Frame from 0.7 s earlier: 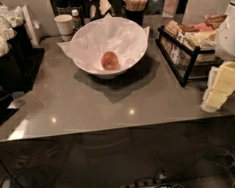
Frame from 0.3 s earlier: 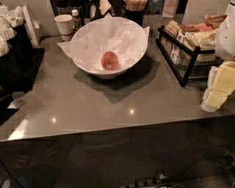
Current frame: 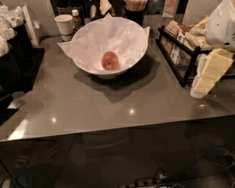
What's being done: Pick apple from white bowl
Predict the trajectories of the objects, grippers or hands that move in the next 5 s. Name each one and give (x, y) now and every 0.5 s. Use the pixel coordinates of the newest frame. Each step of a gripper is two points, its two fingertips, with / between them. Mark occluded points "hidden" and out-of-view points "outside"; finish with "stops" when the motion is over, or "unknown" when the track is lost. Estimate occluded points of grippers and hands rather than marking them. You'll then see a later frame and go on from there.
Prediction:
robot gripper: (196, 95)/(191, 32) (172, 71)/(165, 15) (163, 62)/(157, 8) (158, 60)/(153, 8) (141, 56)/(138, 12) (133, 55)/(129, 16) (129, 55)/(126, 18) (125, 57)/(123, 22) (115, 63)/(113, 34) (112, 62)/(110, 39) (111, 64)/(110, 41)

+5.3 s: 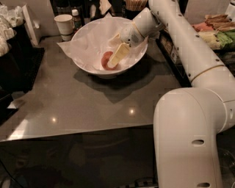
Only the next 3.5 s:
red apple: (110, 61) (110, 61) (110, 60) (111, 60) (111, 60) (114, 56) (116, 52) (118, 49)
robot gripper: (111, 65)/(109, 43) (111, 66)/(111, 45) (111, 66)/(111, 47) (110, 65)/(111, 50) (110, 64)/(111, 50) (113, 61)/(112, 46) (116, 58)/(115, 41) (117, 57)/(117, 38)

